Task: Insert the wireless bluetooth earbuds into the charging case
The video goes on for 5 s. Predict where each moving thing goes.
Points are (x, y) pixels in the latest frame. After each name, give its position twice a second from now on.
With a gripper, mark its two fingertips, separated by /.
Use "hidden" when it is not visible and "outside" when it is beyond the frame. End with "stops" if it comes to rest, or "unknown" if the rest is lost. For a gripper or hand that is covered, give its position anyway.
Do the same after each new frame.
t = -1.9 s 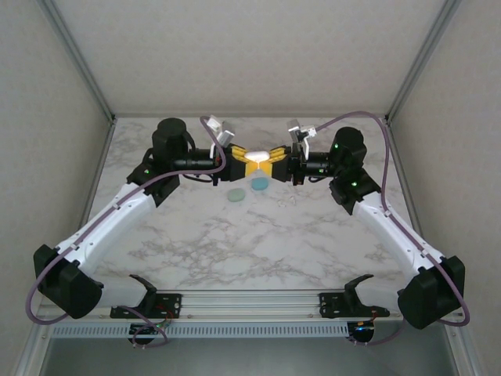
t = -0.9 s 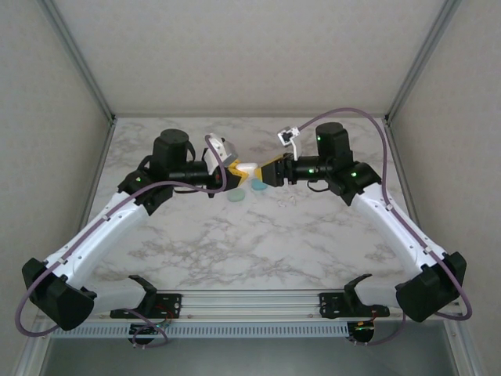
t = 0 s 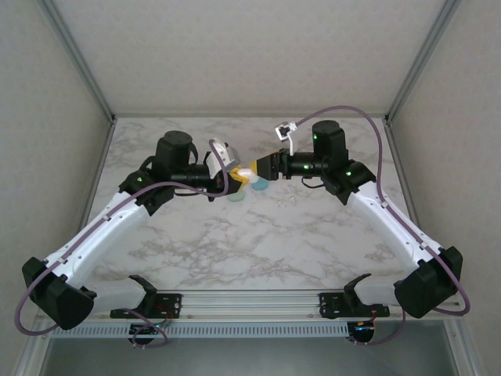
white charging case: (247, 175) (249, 174) (251, 175) (251, 176) (249, 175) (249, 173) (248, 172) (245, 169) (242, 164) stops
robot's right gripper: (250, 167)/(258, 163) (250, 178)/(257, 171) (255, 186)/(257, 169) (254, 182)/(255, 175) (253, 181)/(253, 174) (254, 179)/(256, 167) (257, 167)/(262, 154) (291, 148)/(300, 148) (291, 194)/(302, 195) (284, 197)/(295, 196) (284, 201)/(294, 200)

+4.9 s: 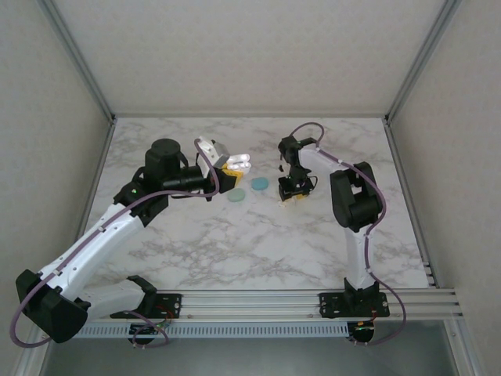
robot's left gripper: (238, 167)/(241, 173) (238, 168)/(241, 173) (238, 168)/(241, 173) (242, 166)/(245, 170) (247, 163)/(250, 167) stops
robot's right gripper: (285, 201)/(295, 199) (286, 202)/(294, 200) (287, 201)/(293, 200) (288, 170)/(294, 169) (262, 151)/(269, 148) (252, 149)/(258, 146) (247, 154)/(253, 152) (247, 155)/(252, 152) (246, 157)/(253, 153) (245, 158)/(255, 152) (241, 163)/(256, 154)

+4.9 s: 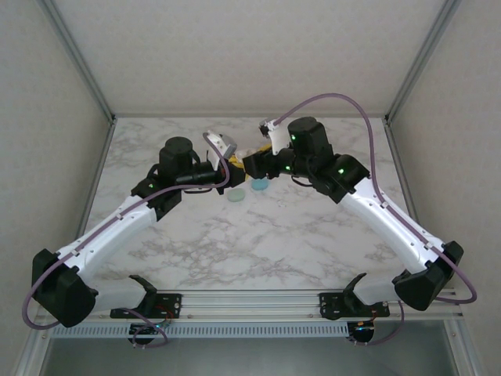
white charging case: (245, 160) (243, 158) (240, 157) (238, 158) stops
robot's left gripper: (248, 163)/(251, 167) (248, 162)/(251, 166) (241, 161)/(244, 166) (236, 160)/(239, 164) stops
robot's right gripper: (242, 162)/(256, 153) (246, 158)/(262, 151) (287, 151)/(300, 154) (276, 197)/(290, 195) (274, 198)/(288, 195) (274, 201)/(287, 196) (275, 204)/(286, 200) stops

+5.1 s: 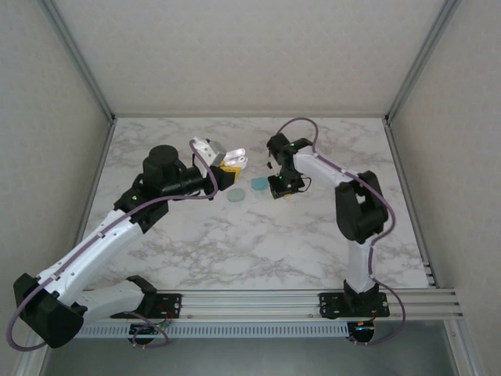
white charging case: (236, 160) (239, 157) (242, 154) (244, 154) hidden hidden hidden hidden hidden hidden hidden
robot's left gripper: (235, 163)/(239, 168) (238, 161)/(242, 166) (242, 155)/(246, 160) stops
robot's right gripper: (276, 198)/(282, 196) (277, 157)/(283, 157) (268, 139)/(273, 141) (247, 142)/(251, 143) (234, 150)/(239, 151) (236, 151)/(242, 151) (234, 153)/(242, 153) (235, 152)/(243, 152) (234, 150)/(241, 150) stops

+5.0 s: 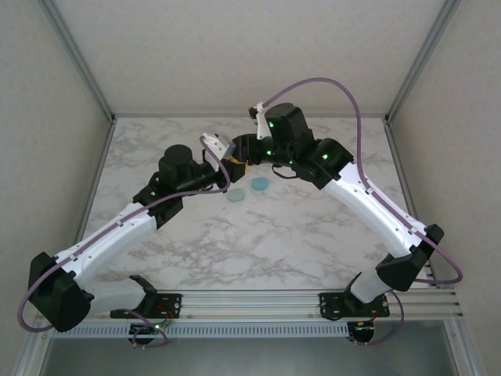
white charging case: hidden hidden (244, 156) (245, 159) (245, 159) hidden (246, 159) (249, 161) (251, 163) stops
white earbud: hidden hidden (240, 157) (241, 160) hidden hidden (242, 161) (244, 163) (246, 166) (247, 166) hidden
robot's left gripper: (244, 155)/(248, 159) (245, 156)/(249, 160) (245, 157)/(249, 161) (245, 159)/(249, 164) (245, 160)/(249, 165) (245, 161)/(249, 166) (245, 161)/(249, 166) (249, 165)/(252, 170) stops
robot's right gripper: (231, 147)/(240, 146) (234, 145)/(243, 144) (239, 151)/(244, 150) (245, 160)/(248, 159) (239, 158)/(241, 157) (238, 158)/(242, 157) (238, 155)/(244, 153) (262, 128)/(275, 129) (245, 145)/(258, 146) (253, 154)/(265, 154) (251, 147)/(264, 148)

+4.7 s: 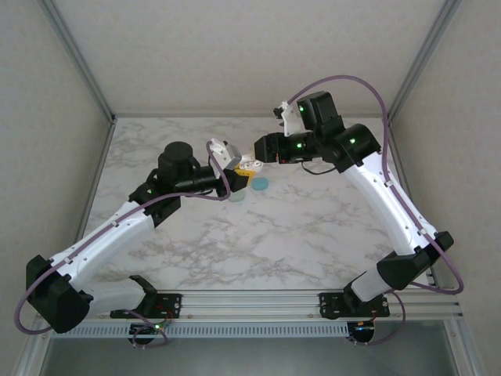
white charging case: (251, 164) (251, 165) (251, 167) (252, 169) (254, 171) (256, 171) (262, 188) (264, 210) stops
robot's left gripper: (251, 166)/(254, 171) (251, 166)/(253, 172) (250, 168)/(253, 173) (251, 167)/(254, 172) (253, 169)/(256, 174) (257, 171)/(259, 176) (261, 190)/(263, 193) (267, 212)/(271, 214) (261, 214)/(269, 216) (229, 191)/(247, 195) (151, 178)/(181, 176)
robot's right gripper: (253, 154)/(265, 154) (248, 150)/(260, 150) (252, 156)/(263, 156) (268, 161)/(281, 161) (255, 158)/(267, 159) (260, 159)/(272, 160) (283, 159)/(299, 162) (290, 172)/(306, 176) (295, 175)/(310, 181) (318, 175)/(343, 181) (311, 189)/(336, 186)

